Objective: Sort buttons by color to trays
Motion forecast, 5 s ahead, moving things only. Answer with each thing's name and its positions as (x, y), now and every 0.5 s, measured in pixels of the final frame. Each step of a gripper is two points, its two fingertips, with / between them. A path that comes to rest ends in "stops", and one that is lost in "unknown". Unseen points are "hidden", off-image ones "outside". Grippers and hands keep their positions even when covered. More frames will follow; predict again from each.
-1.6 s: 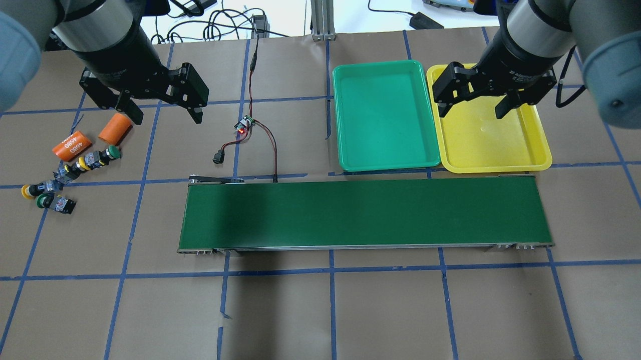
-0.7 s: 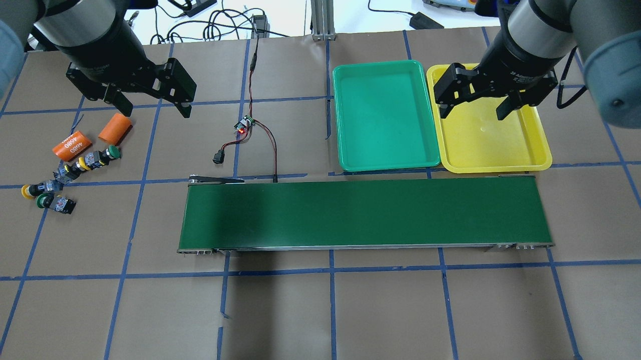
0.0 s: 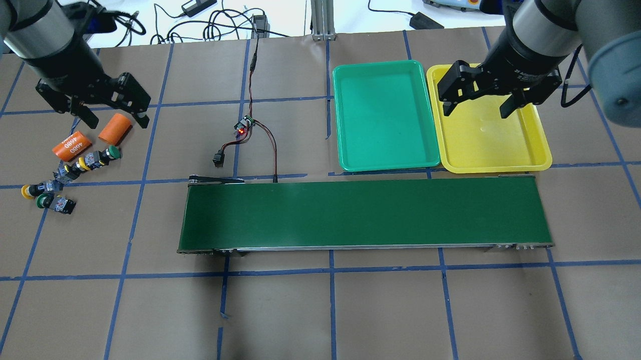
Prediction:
plain orange cylinder: (116, 128) (116, 128) (116, 128) (116, 129) (129, 131) (156, 134) (196, 167) (225, 196) (240, 207) (248, 210) (256, 213)
robot's left gripper: (101, 127)/(147, 125) (80, 129)/(114, 133) (79, 115)/(107, 125) (103, 128)/(127, 137) (118, 127)/(129, 134) (154, 132)/(163, 141) (202, 169)/(208, 183) (230, 192)/(236, 210) (223, 194)/(238, 225) (172, 166)/(192, 192) (75, 140)/(102, 153)
robot's right gripper: (447, 110)/(499, 113) (450, 110)/(502, 113) (452, 110)/(505, 114) (453, 110)/(505, 114) (453, 111)/(505, 114) (453, 111)/(505, 115) (453, 111)/(505, 115) (455, 112)/(507, 114) (462, 114)/(514, 111) (471, 113)/(525, 109) (472, 116)/(527, 112)

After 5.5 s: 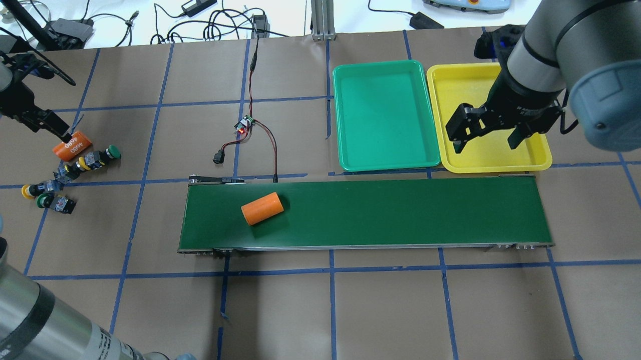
plain orange cylinder: (262, 209) (271, 212) (277, 213) (286, 212) (293, 212) (301, 212) (308, 212) (316, 212) (324, 211) (330, 211) (338, 211)
orange cylinder with white lettering: (72, 146) (72, 146) (72, 146) (73, 143) (82, 134) (139, 138) (202, 170) (233, 201) (249, 215) (257, 220) (261, 213)
robot's left gripper: (43, 132)/(71, 141) (47, 130)/(75, 138) (65, 140)/(90, 147) (72, 143)/(90, 148) (84, 126)/(97, 131) (148, 130)/(159, 140) (217, 168)/(225, 183) (234, 191)/(242, 209) (210, 173)/(227, 202) (140, 152)/(156, 175) (102, 134)/(113, 156)
robot's right gripper: (458, 148)/(509, 145) (454, 174)/(497, 162) (464, 199)/(485, 168) (495, 204)/(499, 167) (497, 215)/(495, 175) (496, 228)/(488, 188) stops

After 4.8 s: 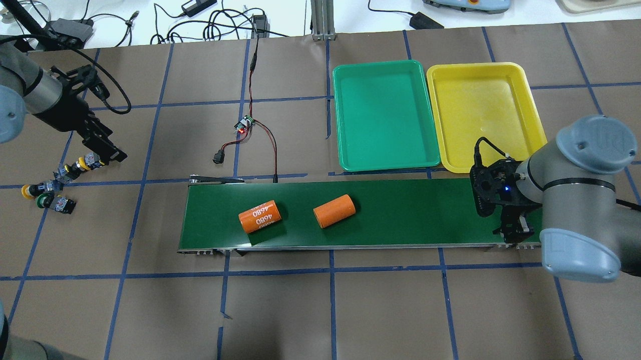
plain orange cylinder: (335, 211) (342, 210) (349, 209) (355, 208) (362, 207) (369, 207) (378, 207) (387, 207) (396, 206) (404, 206) (412, 206)
orange cylinder with white lettering: (259, 217) (264, 208) (273, 211) (281, 214) (288, 213) (295, 212) (304, 212) (313, 212) (321, 211) (329, 211) (337, 211)
green push button: (103, 157) (103, 157) (104, 158) (108, 158) (121, 157) (134, 156) (178, 175) (229, 199) (242, 207) (250, 208) (258, 208)
robot's left gripper: (112, 137)/(125, 159) (94, 138)/(103, 162) (92, 147)/(101, 170) (102, 154)/(107, 170) (109, 152)/(112, 164) (134, 157)/(137, 170) (194, 184)/(200, 198) (227, 202)/(233, 216) (211, 181)/(226, 208) (121, 131)/(139, 153) (62, 137)/(83, 152)

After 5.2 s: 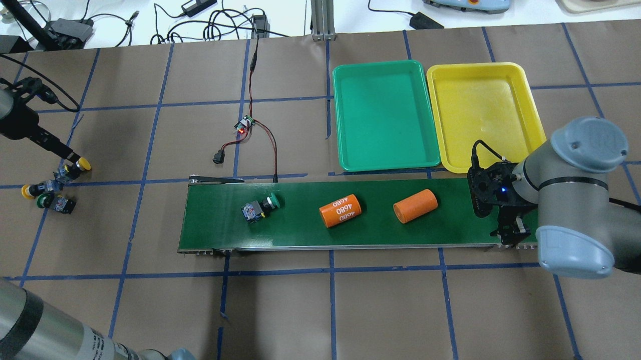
plain orange cylinder: (416, 206) (424, 206) (431, 206) (441, 205) (447, 205) (453, 205) (460, 206) (462, 207) stops
orange cylinder with white lettering: (340, 211) (348, 211) (355, 210) (364, 209) (371, 209) (379, 208) (387, 206) (394, 206) (401, 206) (410, 206) (415, 206)
green push button: (260, 208) (269, 208) (276, 208) (284, 208) (292, 207) (300, 207) (309, 206) (316, 206) (322, 206) (330, 206) (337, 206)
yellow push button: (72, 170) (72, 170) (73, 169) (83, 158) (143, 162) (184, 180) (223, 200) (238, 206) (244, 207) (253, 207) (258, 207)
robot's left gripper: (60, 148)/(81, 161) (62, 165)/(83, 176) (70, 170)/(87, 180) (87, 160)/(93, 166) (155, 162)/(159, 170) (205, 196)/(209, 207) (228, 197)/(233, 212) (169, 172)/(186, 201) (91, 168)/(107, 193) (71, 185)/(72, 214) (68, 192)/(60, 223)

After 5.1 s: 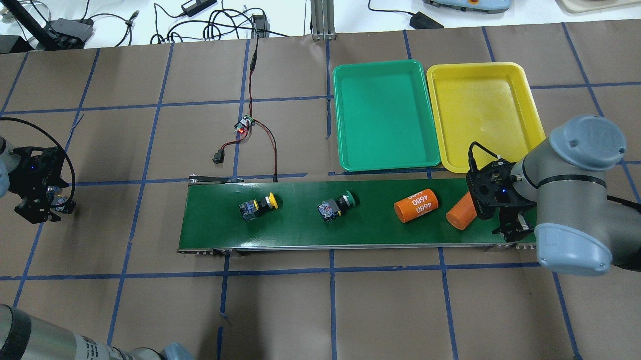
plain orange cylinder: (465, 210) (470, 207) (475, 204) (480, 203) (483, 202) (485, 202) (491, 201) (499, 200) (506, 198) (515, 197) (524, 197)
orange cylinder with white lettering: (416, 206) (426, 205) (435, 205) (442, 203) (448, 199) (453, 196) (456, 194) (460, 195) (463, 196) (471, 199) (482, 201)
green push button: (338, 206) (347, 205) (356, 205) (364, 205) (372, 205) (379, 205) (387, 205) (394, 204) (401, 204) (409, 204) (418, 204)
yellow push button: (258, 207) (268, 206) (278, 206) (286, 206) (293, 206) (301, 206) (308, 206) (315, 205) (322, 205) (329, 205) (339, 205)
green push button: (56, 203) (56, 203) (57, 201) (78, 181) (148, 159) (210, 186) (238, 207) (246, 209) (254, 212) (261, 212) (272, 212)
robot's left gripper: (68, 193)/(60, 223) (65, 196)/(57, 226) (70, 196)/(66, 213) (89, 177)/(89, 191) (160, 154)/(160, 169) (227, 176)/(228, 192) (238, 191)/(240, 220) (167, 157)/(178, 189) (71, 158)/(84, 183) (32, 164)/(45, 186) (43, 178)/(50, 201)
robot's right gripper: (496, 225)/(482, 187) (498, 215)/(483, 177) (495, 210)/(482, 173) (494, 211)/(481, 174) (492, 212)/(480, 175) (492, 213)/(480, 175) (492, 213)/(480, 176) (491, 213)/(478, 176) (488, 211)/(475, 174) (487, 208)/(471, 170) (476, 216)/(463, 178)

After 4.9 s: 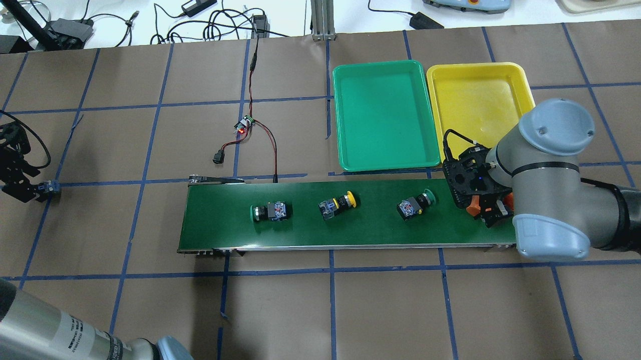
plain orange cylinder: (524, 197) hidden (553, 191) (575, 189) (581, 185) (577, 178) stops
orange cylinder with white lettering: (480, 201) (491, 203) (494, 202) hidden hidden hidden (524, 194) (527, 189) (533, 189) (552, 192) (573, 215)
green push button: (417, 204) (424, 204) (429, 205) (440, 205) (445, 203) (450, 189) (447, 148) (420, 120) (407, 138) stops
yellow push button: (338, 205) (346, 205) (350, 205) (361, 204) (368, 204) (377, 204) (383, 203) (394, 203) (399, 203) (410, 203) (415, 203)
green push button: (270, 212) (278, 212) (282, 212) (292, 212) (300, 212) (309, 211) (315, 211) (324, 211) (330, 211) (340, 211) (346, 211)
yellow push button: (41, 189) (42, 190) (45, 181) (110, 149) (184, 170) (229, 195) (242, 216) (251, 215) (257, 215) (267, 215) (272, 215)
robot's left gripper: (42, 177)/(49, 199) (52, 187)/(55, 199) (52, 170)/(54, 178) (116, 146)/(118, 155) (196, 171)/(200, 181) (232, 190)/(236, 201) (223, 174)/(235, 206) (195, 124)/(217, 154) (150, 126)/(193, 136) (133, 139)/(183, 140) (128, 140)/(178, 141)
robot's right gripper: (477, 214)/(463, 176) (467, 221)/(454, 183) (457, 222)/(443, 184) (458, 226)/(444, 189) (459, 224)/(448, 198) (460, 193)/(454, 177) (455, 136)/(451, 121) (426, 124)/(422, 110) (422, 134)/(413, 106) (432, 153)/(422, 120) (455, 207)/(445, 170)

